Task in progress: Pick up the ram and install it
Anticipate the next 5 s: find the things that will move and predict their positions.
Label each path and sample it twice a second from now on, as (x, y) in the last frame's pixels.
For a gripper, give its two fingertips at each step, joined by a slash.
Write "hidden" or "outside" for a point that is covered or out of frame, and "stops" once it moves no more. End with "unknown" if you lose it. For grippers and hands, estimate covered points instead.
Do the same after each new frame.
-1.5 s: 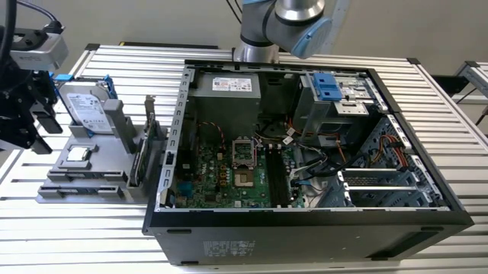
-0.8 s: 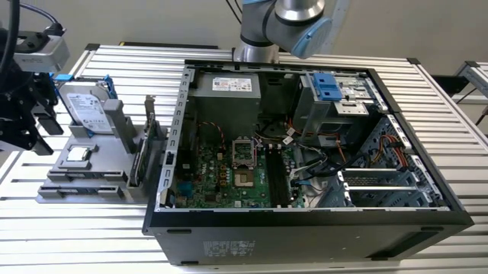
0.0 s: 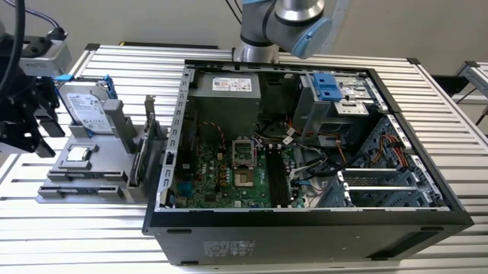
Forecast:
gripper: (37, 164)/(58, 122) (38, 166)/(59, 123) (40, 167)/(60, 125) (41, 168)/(61, 126) (43, 170)/(62, 128) (44, 171)/(63, 129) (45, 172)/(64, 130) (46, 173)/(65, 132) (48, 174)/(66, 133) stops

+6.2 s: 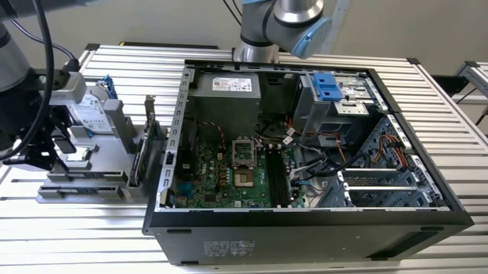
gripper: (53, 180)/(70, 139) (54, 182)/(71, 141) (56, 184)/(72, 143) (56, 186)/(73, 145) (57, 188)/(73, 147) (58, 189)/(74, 148) (58, 191)/(74, 149) (59, 193)/(75, 152) (59, 196)/(74, 154) (59, 198)/(75, 156) (60, 200)/(76, 158)

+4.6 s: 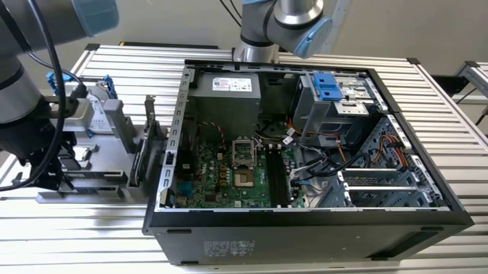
gripper: (59, 199)/(75, 157) (60, 200)/(76, 158) (61, 201)/(76, 159) (61, 201)/(77, 159) (62, 202)/(77, 160) (64, 203)/(79, 162) (66, 205)/(80, 164) (67, 207)/(82, 166) (69, 209)/(83, 168) stops

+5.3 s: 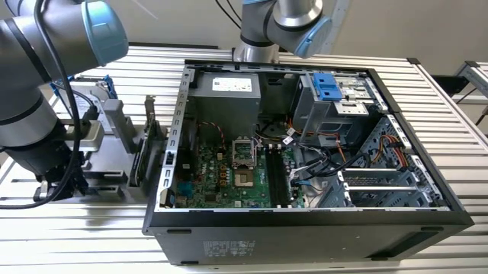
gripper: (70, 210)/(84, 169) (71, 210)/(85, 169) (71, 209)/(85, 169) (81, 191)/(81, 191) (81, 191)/(81, 191) (81, 191)/(81, 191) (81, 191)/(81, 191) (80, 190)/(80, 190) (79, 189)/(79, 189) stops

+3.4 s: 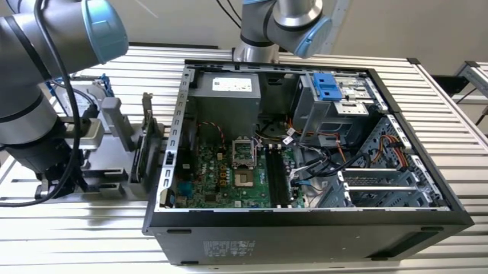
RAM stick: (80, 188) (79, 187) (79, 186) (78, 185) (77, 184) (76, 183) (75, 182) (74, 181) stops
gripper: (80, 190)/(80, 190) (80, 189)/(80, 189) (79, 188)/(79, 188) (78, 187)/(78, 187) (77, 187)/(77, 187) (76, 186)/(76, 186) (75, 184)/(75, 184) (74, 183)/(74, 183) (73, 182)/(73, 182) stops

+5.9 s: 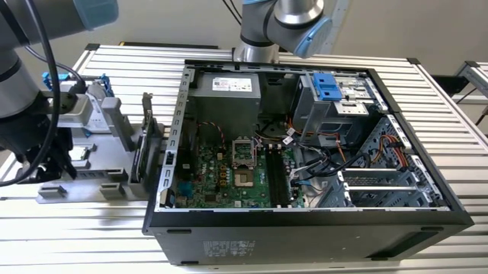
RAM stick: (70, 176) (69, 174) (68, 173) (68, 172) (67, 171) (66, 170) (65, 169) (64, 168) stops
gripper: (69, 177)/(69, 177) (68, 176)/(68, 176) (66, 174)/(66, 174) (65, 173)/(65, 173) (64, 172)/(64, 172) (64, 172)/(64, 172) (64, 171)/(64, 171) (63, 170)/(63, 170) stops

